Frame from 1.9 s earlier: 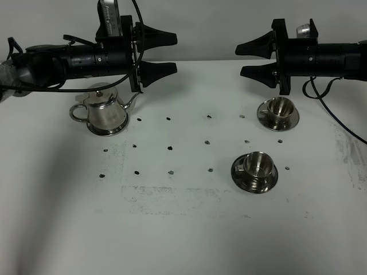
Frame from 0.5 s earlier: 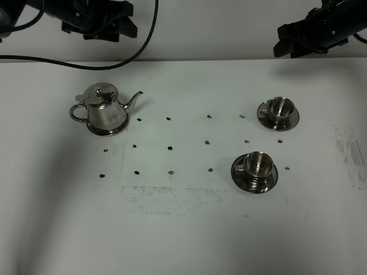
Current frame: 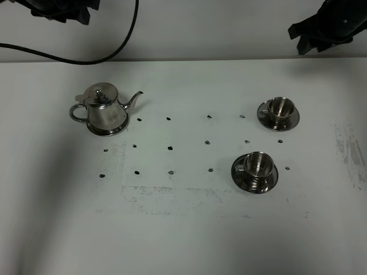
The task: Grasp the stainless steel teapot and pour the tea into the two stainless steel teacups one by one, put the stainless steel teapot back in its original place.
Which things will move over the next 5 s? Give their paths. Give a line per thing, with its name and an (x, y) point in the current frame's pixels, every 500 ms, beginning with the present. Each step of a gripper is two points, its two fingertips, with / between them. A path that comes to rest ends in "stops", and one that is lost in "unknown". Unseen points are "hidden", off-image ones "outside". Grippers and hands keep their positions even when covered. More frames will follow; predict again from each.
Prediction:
left gripper: (86, 23)/(96, 8) (67, 32)/(73, 20) (48, 41)/(50, 32) (38, 53)/(38, 46) (38, 58)/(38, 51) (38, 58)/(38, 52) (38, 60)/(38, 53) (38, 63)/(38, 56) (35, 88)/(37, 79) (33, 77)/(32, 56) (45, 94)/(57, 71)

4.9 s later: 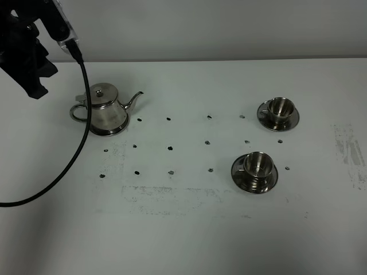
left gripper: (43, 96)/(55, 72) (55, 83)/(66, 65) (65, 92)/(71, 78) (73, 101)/(74, 87) (73, 100)/(72, 83) (69, 97)/(67, 78) (64, 93)/(63, 73) (60, 103)/(61, 86) (56, 115)/(60, 103) (70, 119)/(73, 106) (86, 120)/(88, 105)

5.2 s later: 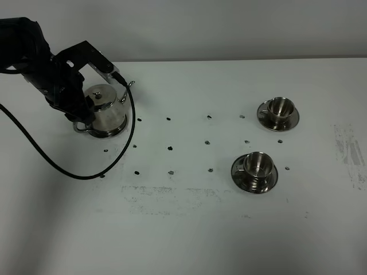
stainless steel teapot: (104, 109) (104, 109) (105, 108) (105, 107) (109, 103) (108, 98) (115, 86) (183, 71) (218, 73) (222, 73) (229, 76)
left gripper: (92, 121)/(92, 105) (96, 124)/(95, 107) (99, 123)/(97, 107) (101, 124)/(99, 109) (102, 123)/(99, 113) (97, 119)/(95, 110) (102, 108)/(100, 100) (167, 87)/(166, 81) (200, 85)/(199, 79) (203, 80)/(204, 75) (210, 78)/(211, 73)

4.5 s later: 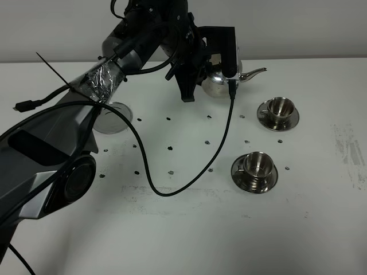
stainless steel teapot: (222, 73) (229, 76) (235, 78) (238, 78) (238, 79) (241, 79) (243, 75) (243, 71) (244, 69) (245, 66) (245, 65)
left gripper: (203, 80)/(204, 74) (210, 78)/(211, 73) (218, 77)/(219, 72) (222, 74)/(223, 70) (223, 72)/(225, 68) (227, 71)/(229, 67) (229, 67)/(231, 63) (230, 63)/(233, 60) (232, 60)/(235, 57) (233, 58)/(236, 55) (233, 57)/(237, 54)

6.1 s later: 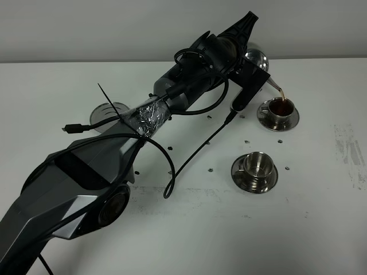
stainless steel teapot: (248, 65) (240, 64) (233, 64) (229, 75) (227, 88) (223, 94) (202, 100) (199, 118) (209, 133) (206, 131) (212, 131)
left gripper: (235, 57)/(239, 54) (226, 65)/(228, 62) (218, 74)/(217, 69) (214, 87)/(213, 82) (212, 102)/(211, 97) (207, 110)/(206, 104) (183, 117)/(181, 111) (178, 129)/(178, 123) (189, 132)/(190, 127) (189, 125)/(192, 120) (196, 121)/(200, 116)

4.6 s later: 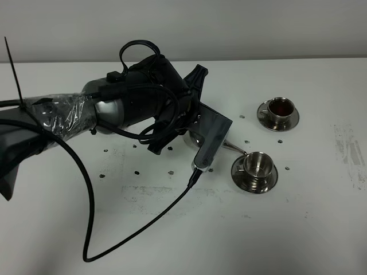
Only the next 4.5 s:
stainless steel teapot: (205, 130) (213, 130) (217, 126) (221, 121) (224, 118) (226, 117) stops
left gripper: (189, 123)/(192, 118) (198, 120)/(202, 116) (204, 114)/(208, 111) (209, 108)/(213, 105) (213, 105)/(217, 102) (216, 103)/(220, 101) stops

